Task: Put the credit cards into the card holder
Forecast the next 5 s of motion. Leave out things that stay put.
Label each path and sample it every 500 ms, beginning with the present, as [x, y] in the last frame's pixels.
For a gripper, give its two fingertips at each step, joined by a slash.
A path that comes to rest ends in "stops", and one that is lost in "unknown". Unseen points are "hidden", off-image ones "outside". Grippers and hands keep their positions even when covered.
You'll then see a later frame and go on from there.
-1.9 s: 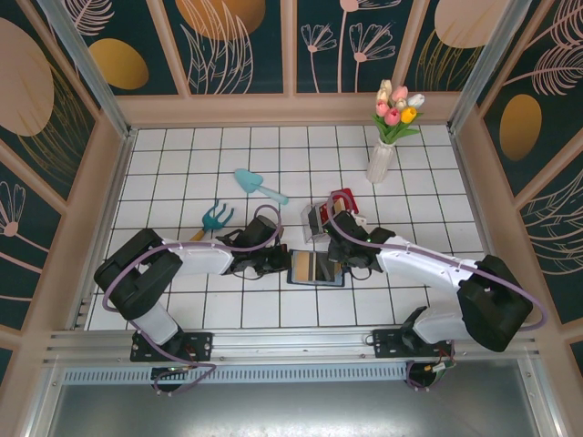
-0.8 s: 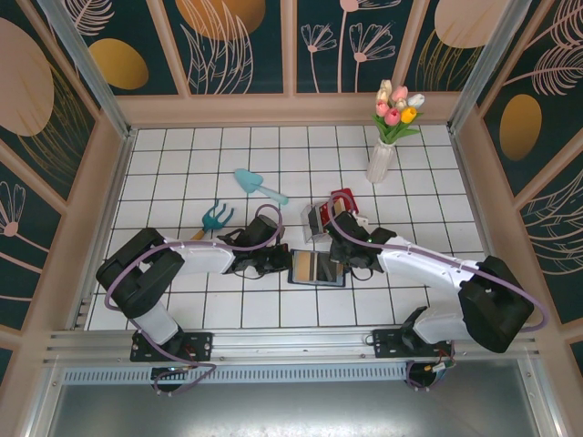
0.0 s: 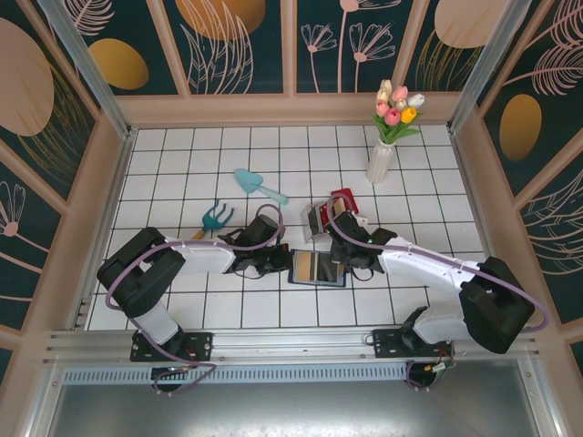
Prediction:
robot's left gripper: [291, 264]/[292, 264] [291, 264]/[292, 264] [291, 264]/[292, 264] [291, 264]/[292, 264] [291, 264]/[292, 264] [291, 264]/[292, 264] [291, 264]/[292, 264] [291, 264]/[292, 264] [288, 265]/[289, 265] [279, 264]/[291, 260] [282, 263]/[292, 260]
robot's right gripper: [344, 251]/[344, 251] [340, 250]/[341, 250] [346, 251]/[347, 251] [345, 250]/[346, 250] [344, 250]/[344, 250] [341, 249]/[342, 250] [343, 252]/[343, 252] [335, 248]/[335, 248] [321, 255]/[321, 255] stops

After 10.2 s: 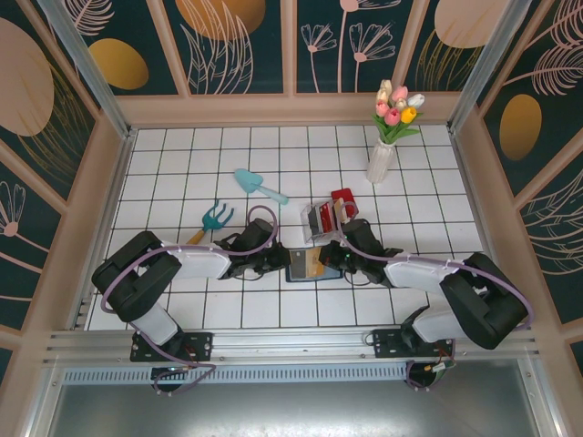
robot's left gripper: [286, 261]/[289, 260] [286, 261]/[289, 260] [286, 261]/[289, 260] [287, 261]/[289, 260] [284, 260]/[287, 259] [282, 262]/[285, 261] [272, 256]/[284, 253] [271, 229]/[284, 223] [277, 226]/[288, 219] stops
robot's right gripper: [320, 256]/[321, 256] [315, 258]/[315, 258] [307, 258]/[309, 260] [310, 263]/[312, 263] [308, 260]/[311, 261] [325, 262]/[329, 263] [321, 217]/[331, 218] [314, 214]/[323, 213] [313, 217]/[322, 215] [316, 215]/[326, 212] [318, 214]/[325, 212]

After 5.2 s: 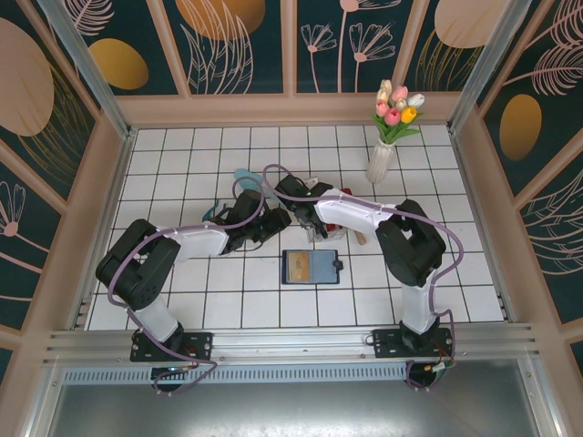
black credit card: [316, 221] [317, 221] [318, 218] [318, 213] [318, 208] [318, 205] [316, 208] [315, 211] [310, 219] [304, 243] [304, 257]
robot's left gripper: [276, 228]/[288, 220] [276, 228]/[288, 220] [277, 227]/[288, 219] [290, 214]/[300, 206] [304, 208]/[308, 203] [307, 207]/[307, 207] [306, 213]/[308, 211] [306, 213]/[308, 209] [304, 217]/[304, 217] [297, 248]/[297, 248] [297, 258]/[298, 258]
robot's right gripper: [319, 214]/[325, 212] [321, 212]/[325, 210] [320, 204]/[320, 204] [340, 195]/[340, 195] [325, 197]/[326, 198] [326, 202]/[326, 202] [324, 208]/[324, 208] [323, 206]/[323, 206] [326, 214]/[332, 219] [328, 256]/[347, 259] [333, 262]/[348, 264]

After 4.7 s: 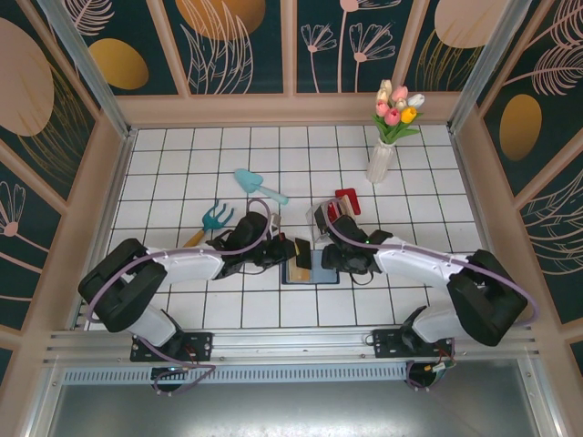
black credit card: [303, 253] [305, 260] [305, 261] [305, 262] [305, 263] [305, 265] [310, 267] [314, 267] stops
robot's left gripper: [297, 252]/[297, 251] [299, 258]/[299, 258] [302, 259]/[303, 259] [297, 260]/[298, 260] [300, 262]/[300, 262] [298, 265]/[298, 265] [302, 266]/[302, 266] [305, 265]/[306, 265] [307, 269]/[311, 267] [310, 269]/[318, 267] [299, 268]/[309, 267]

